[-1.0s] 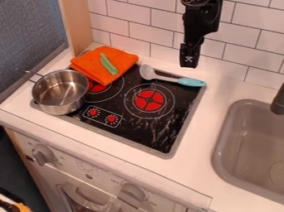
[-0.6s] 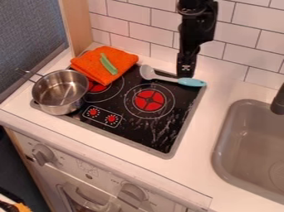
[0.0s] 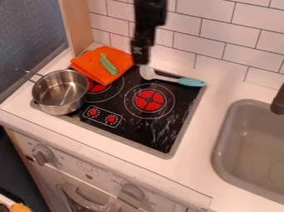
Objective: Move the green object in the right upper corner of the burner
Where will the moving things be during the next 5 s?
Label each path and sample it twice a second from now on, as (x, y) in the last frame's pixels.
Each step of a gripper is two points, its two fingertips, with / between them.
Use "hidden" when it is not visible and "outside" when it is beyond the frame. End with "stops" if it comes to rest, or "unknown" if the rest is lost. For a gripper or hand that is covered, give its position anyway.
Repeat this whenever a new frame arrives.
green celery stick: (109, 64) (109, 64) (109, 64) (107, 66) (106, 67) (106, 67) (104, 52) (132, 61) (160, 70) (173, 86) (179, 95)
black robot gripper: (140, 65)/(147, 46) (105, 63)/(118, 45) (101, 71)/(116, 54) (106, 74)/(117, 62) (110, 74)/(115, 70) (110, 74)/(115, 70) (110, 60)/(115, 56) (140, 70)/(145, 64) (171, 79)/(174, 73) (184, 95)/(187, 87) (192, 101)/(195, 93)

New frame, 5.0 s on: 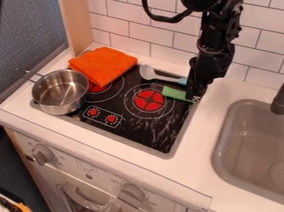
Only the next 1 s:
black robot gripper: (192, 101)/(195, 93) (190, 104)/(195, 90) (190, 93)/(194, 78)

